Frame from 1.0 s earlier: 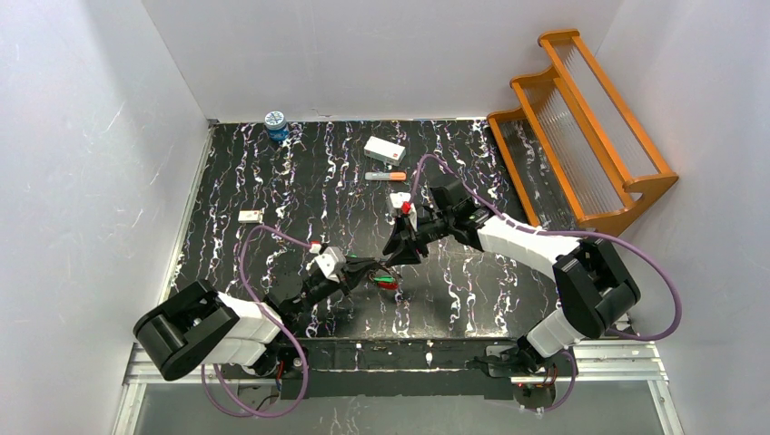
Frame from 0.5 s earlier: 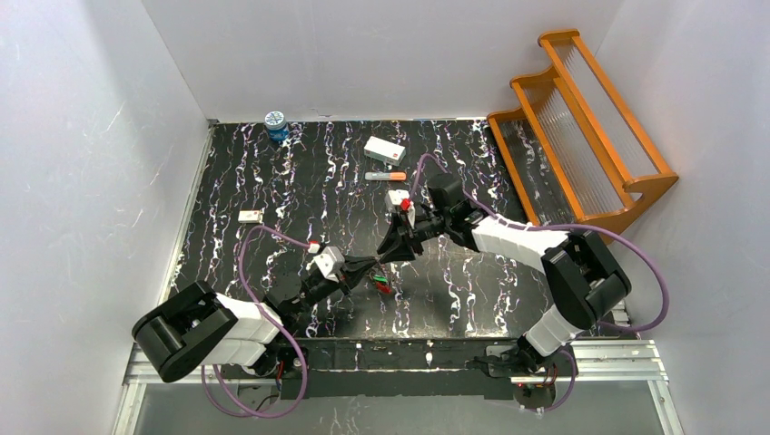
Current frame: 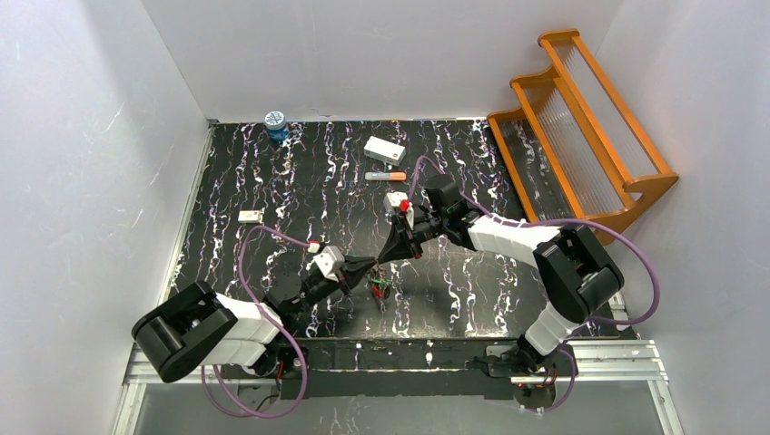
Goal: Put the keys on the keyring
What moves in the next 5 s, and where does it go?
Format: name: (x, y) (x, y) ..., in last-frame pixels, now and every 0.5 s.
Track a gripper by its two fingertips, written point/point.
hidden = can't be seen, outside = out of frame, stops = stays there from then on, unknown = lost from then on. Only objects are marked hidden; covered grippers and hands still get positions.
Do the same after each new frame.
key with green tag: (379, 282) (359, 266) (354, 261) hidden hidden hidden (348, 260) stops
robot's left gripper: (376, 260)/(376, 260) (365, 251)/(379, 268) (354, 238)/(376, 259) (309, 214)/(343, 228) (350, 256)/(368, 276) (360, 249)/(382, 273) (303, 215)/(332, 218) (268, 214)/(300, 210) (262, 212)/(294, 209) (264, 224)/(296, 220) (267, 226)/(298, 222)
robot's right gripper: (378, 261)/(378, 261) (386, 268)/(386, 268) (398, 279)/(398, 279) (399, 276)/(399, 276) (398, 277)/(398, 277) (396, 280)/(401, 264) (423, 233)/(441, 217) (474, 229)/(504, 224) (481, 222)/(511, 217) (488, 219)/(518, 216) (488, 218)/(518, 215)

